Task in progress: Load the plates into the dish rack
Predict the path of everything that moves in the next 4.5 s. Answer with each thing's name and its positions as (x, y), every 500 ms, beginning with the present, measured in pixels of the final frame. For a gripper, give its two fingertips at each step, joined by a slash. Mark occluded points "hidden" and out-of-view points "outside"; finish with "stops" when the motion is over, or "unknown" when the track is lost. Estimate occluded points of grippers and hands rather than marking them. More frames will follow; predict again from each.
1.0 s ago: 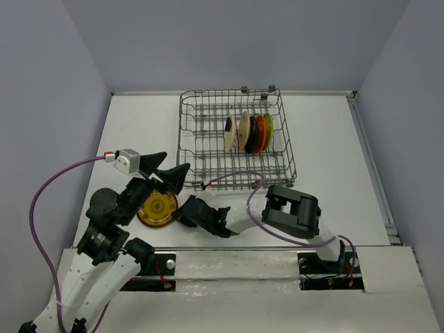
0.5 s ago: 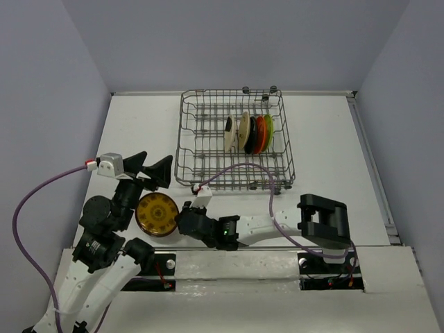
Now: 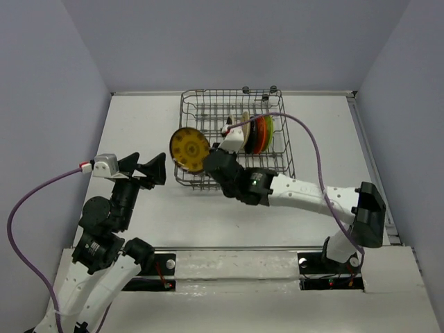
yellow patterned plate: (189, 150) (209, 111) (215, 128) (216, 128) (216, 129) (215, 132) stops
robot's left gripper: (138, 152)/(163, 152) (145, 153)/(169, 155) (148, 153)/(172, 155) (149, 153)/(173, 155) (149, 153)/(173, 155) (149, 153)/(173, 155) (149, 153)/(173, 155) (148, 153)/(173, 155) (149, 152)/(173, 153) (162, 149)/(186, 154)
robot's right gripper: (209, 156)/(209, 156) (224, 117)/(224, 117) (226, 127)/(226, 127) (230, 129)/(230, 129) (229, 130)/(229, 130) (221, 133)/(222, 132) (212, 135)/(217, 134) (212, 127)/(232, 127) (243, 140)/(268, 138) (290, 159)/(310, 155)

